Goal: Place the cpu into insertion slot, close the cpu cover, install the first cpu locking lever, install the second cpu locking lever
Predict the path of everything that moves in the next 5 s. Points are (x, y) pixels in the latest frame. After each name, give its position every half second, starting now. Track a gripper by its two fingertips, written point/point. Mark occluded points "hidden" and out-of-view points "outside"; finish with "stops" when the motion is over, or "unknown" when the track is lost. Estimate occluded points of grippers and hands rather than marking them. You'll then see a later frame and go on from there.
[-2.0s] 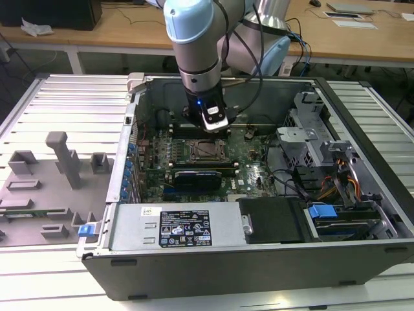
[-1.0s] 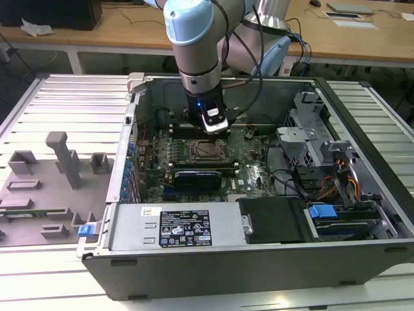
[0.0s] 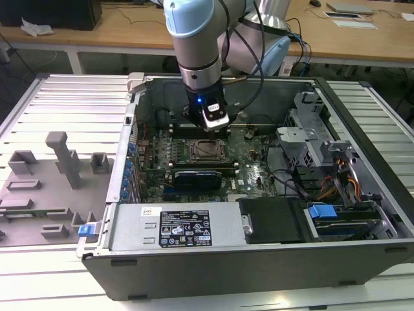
gripper: (214, 137)/(214, 137) (215, 136)/(215, 136) (215, 135)/(215, 135) (211, 136)/(211, 136) (210, 137)/(210, 137) (210, 139)/(210, 139) (211, 143)/(210, 143) (211, 146)/(211, 146) (211, 148)/(210, 148) (211, 147)/(210, 147) (211, 144)/(211, 144)

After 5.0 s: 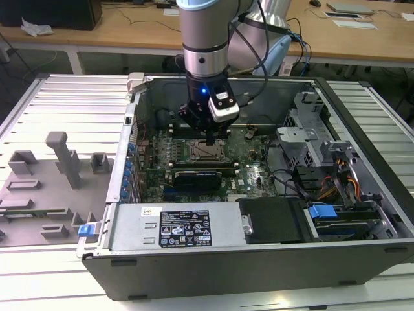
gripper: (211, 144)/(211, 144) (211, 143)/(211, 143) (211, 143)/(211, 143) (211, 143)/(211, 143) (211, 145)/(211, 145) (211, 149)/(211, 149) (211, 152)/(210, 152) (210, 154)/(210, 154) (206, 156)/(206, 156) stops

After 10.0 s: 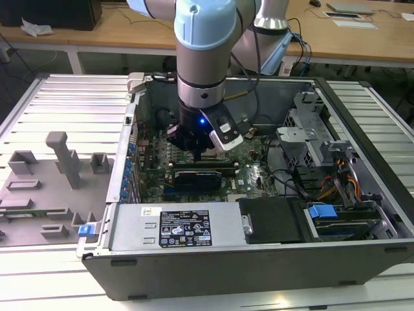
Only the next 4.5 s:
gripper: (198, 159)/(198, 159) (198, 158)/(197, 158) (197, 160)/(197, 160) (194, 161)/(194, 161) (193, 160)/(192, 160) (191, 160)/(191, 160) (190, 158)/(190, 158) (190, 157)/(189, 157) (190, 154)/(190, 154) (190, 147)/(190, 147)

